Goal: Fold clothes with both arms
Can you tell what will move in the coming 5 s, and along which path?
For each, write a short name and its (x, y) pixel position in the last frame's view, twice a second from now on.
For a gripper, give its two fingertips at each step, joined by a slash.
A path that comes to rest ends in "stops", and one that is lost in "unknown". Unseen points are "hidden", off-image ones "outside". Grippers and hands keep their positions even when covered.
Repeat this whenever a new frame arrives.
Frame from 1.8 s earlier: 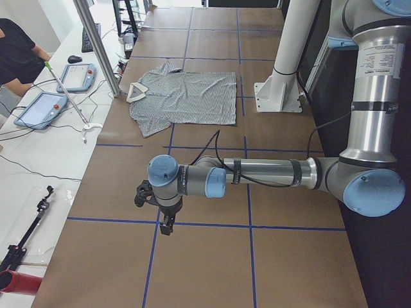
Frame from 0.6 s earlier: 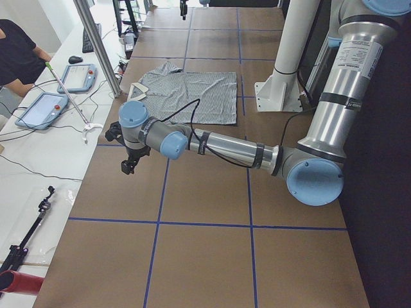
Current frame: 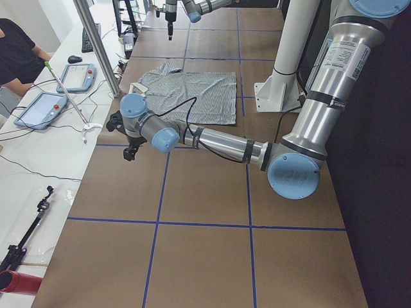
robot's left gripper: (133, 158)/(145, 142) (134, 154)/(146, 139) (134, 153)/(146, 137) (134, 152)/(145, 137) (134, 152)/(145, 136) (134, 152)/(145, 136) (134, 152)/(145, 136) (134, 152)/(145, 136) (133, 151)/(145, 135) (141, 135)/(147, 120) (152, 128)/(154, 114)
robot's right gripper: (171, 41)/(170, 36) (166, 61)/(167, 54) (168, 64)/(168, 57) (169, 66)/(169, 59) (168, 65)/(169, 63) (166, 62)/(166, 62) (166, 66)/(166, 66) (162, 77)/(161, 77) (160, 79)/(160, 73) (165, 69)/(166, 63) (172, 62)/(172, 57)

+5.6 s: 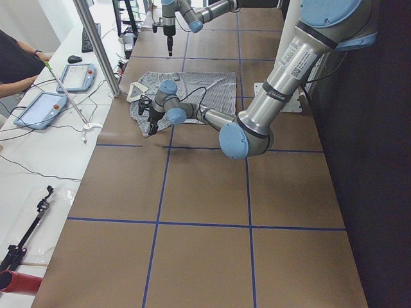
robot's left gripper: (151, 134)/(150, 121) (148, 137)/(148, 125) (147, 138)/(147, 127) (144, 138)/(145, 129) (144, 136)/(145, 131) (145, 132)/(145, 132) (147, 111)/(147, 111) (150, 94)/(150, 94) (154, 94)/(154, 89) (159, 94)/(160, 81) (169, 97)/(173, 85)
robot's right gripper: (172, 58)/(172, 52) (171, 54)/(171, 48) (172, 54)/(171, 49) (172, 55)/(172, 49) (172, 55)/(172, 49) (172, 55)/(172, 49) (172, 55)/(172, 49) (172, 55)/(172, 49) (172, 55)/(172, 49) (173, 55)/(173, 49) (192, 61)/(193, 55)

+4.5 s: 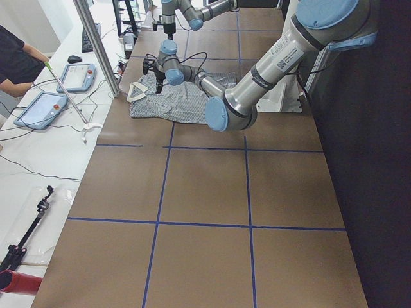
robot's left gripper: (158, 94)/(159, 81) (169, 96)/(172, 84) (174, 104)/(178, 92) (174, 101)/(178, 88) (175, 97)/(179, 84) (176, 95)/(180, 82) (176, 95)/(180, 82) (180, 99)/(182, 85) (209, 116)/(205, 104) (229, 125)/(223, 114) (236, 127)/(230, 118)
robot's right gripper: (172, 55)/(172, 49) (189, 60)/(190, 54) (218, 65)/(220, 59) (231, 73)/(233, 66) (232, 76)/(234, 69) (232, 77)/(234, 71) (233, 75)/(233, 75) (234, 73)/(234, 73) (231, 70)/(232, 70) stops

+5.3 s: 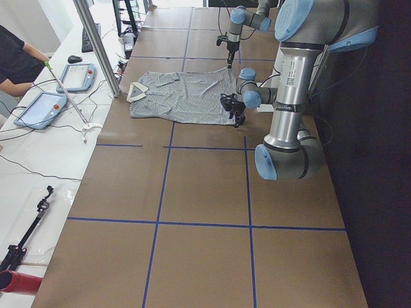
striped polo shirt: (184, 97) (184, 97) (185, 96) (199, 93) (194, 95) (188, 97) (185, 97) (181, 96) stops
robot's left gripper: (236, 128)/(231, 119) (234, 123)/(233, 122) (236, 113)/(236, 112) (251, 103)/(251, 102) (250, 100)/(250, 99) (216, 102)/(216, 102) (181, 108)/(181, 108) (164, 112)/(164, 112) (158, 120)/(158, 119) (157, 117)/(157, 116) (157, 115)/(157, 114)
robot's right gripper: (230, 69)/(230, 69) (230, 69)/(230, 69) (232, 65)/(232, 65) (247, 58)/(247, 58) (238, 57)/(238, 57) (208, 54)/(208, 54) (186, 56)/(186, 56) (168, 65)/(168, 65) (162, 66)/(163, 65) stops

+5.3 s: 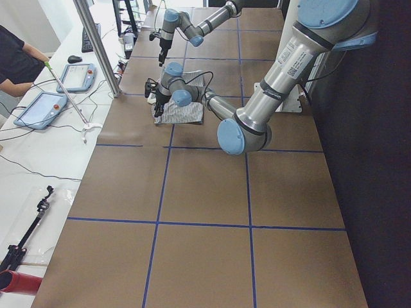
striped polo shirt: (178, 98) (178, 98) (178, 98) (178, 98) (178, 98) (182, 95) (188, 91) (205, 85) (215, 82) (219, 83) (219, 83)
robot's left gripper: (156, 116)/(157, 112) (157, 118)/(157, 106) (157, 114)/(157, 102) (157, 112)/(158, 100) (158, 111)/(158, 99) (158, 111)/(158, 99) (158, 108)/(159, 96) (160, 104)/(161, 92) (165, 104)/(166, 91) (190, 102)/(189, 90) (216, 103)/(211, 93)
robot's right gripper: (162, 67)/(163, 65) (164, 66)/(167, 61) (185, 67)/(188, 62) (196, 75)/(199, 69) (199, 77)/(202, 71) (201, 75)/(201, 74) (208, 68)/(208, 67) (237, 64)/(237, 64) (254, 66)/(254, 65) (238, 65)/(238, 60) (225, 59)/(226, 55)

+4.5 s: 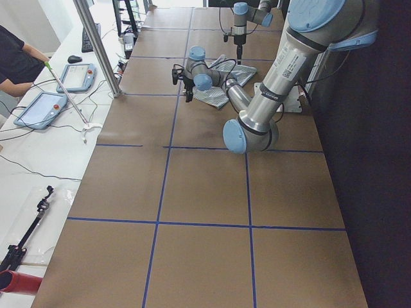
striped polo shirt: (219, 83) (219, 83) (219, 83) (219, 83) (219, 83) (219, 83) (218, 83) (215, 84) (213, 85) (203, 89) (192, 94)
robot's left gripper: (187, 102)/(186, 90) (215, 103)/(210, 92) (215, 110)/(209, 101) (215, 110)/(210, 101) (217, 109)/(212, 101) (219, 109)/(214, 101) (217, 106)/(215, 104) (216, 105)/(215, 105) (201, 108)/(201, 108) (178, 110)/(178, 109) (155, 104)/(155, 104)
robot's right gripper: (240, 66)/(241, 61) (226, 59)/(226, 56) (225, 58)/(225, 55) (224, 57)/(225, 54) (224, 57)/(225, 54) stops

